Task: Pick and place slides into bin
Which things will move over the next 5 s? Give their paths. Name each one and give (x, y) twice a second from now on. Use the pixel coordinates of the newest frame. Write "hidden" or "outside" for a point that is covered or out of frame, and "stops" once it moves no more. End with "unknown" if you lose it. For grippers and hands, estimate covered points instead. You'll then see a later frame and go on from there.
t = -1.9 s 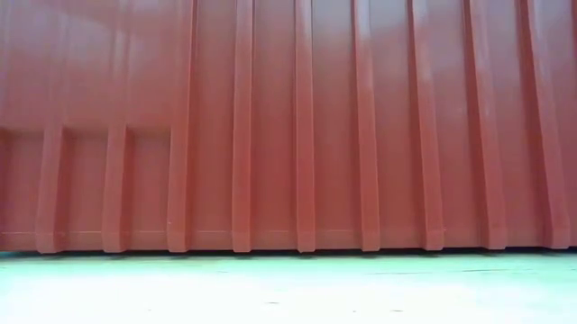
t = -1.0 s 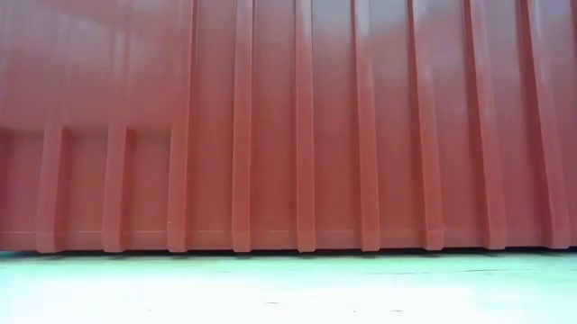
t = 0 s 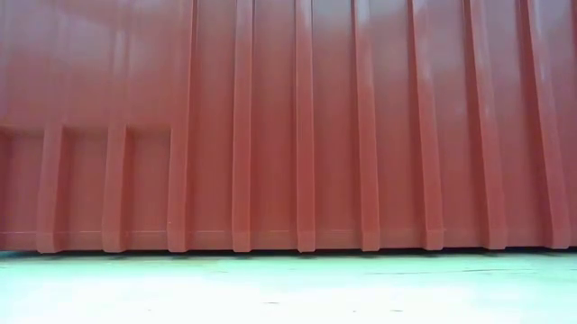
red ribbed plastic bin: (288, 124) (288, 124) (288, 124) (292, 124) (299, 124) (304, 122) (290, 121) stops

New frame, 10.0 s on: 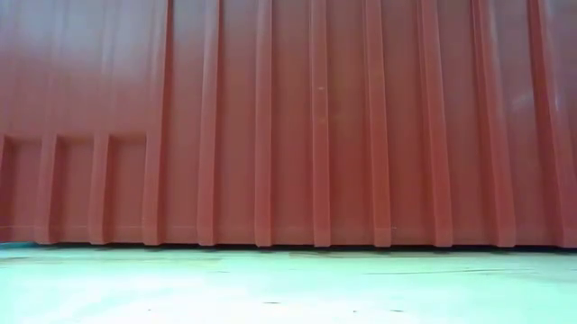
red ribbed plastic bin: (288, 122) (288, 122) (288, 122) (288, 125) (288, 138) stops

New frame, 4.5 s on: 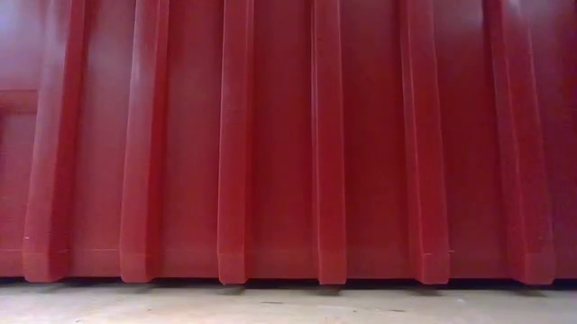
red ribbed plastic bin: (288, 140) (288, 140) (288, 140) (288, 140) (288, 140) (288, 140) (288, 140) (288, 139) (288, 139) (288, 134) (288, 128)

